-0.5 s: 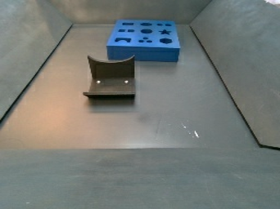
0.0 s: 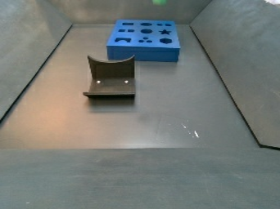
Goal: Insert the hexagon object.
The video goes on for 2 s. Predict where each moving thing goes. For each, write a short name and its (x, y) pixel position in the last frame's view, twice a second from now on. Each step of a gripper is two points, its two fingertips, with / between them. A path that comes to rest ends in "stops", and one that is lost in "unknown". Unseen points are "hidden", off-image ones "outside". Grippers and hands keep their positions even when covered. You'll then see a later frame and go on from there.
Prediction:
green hexagonal peg: (159, 1) (167, 10) (169, 21) (169, 26) (167, 31)
robot gripper: outside (164, 8)/(179, 9) (162, 17)/(178, 19) (162, 23)/(177, 24) (160, 29)/(175, 31)

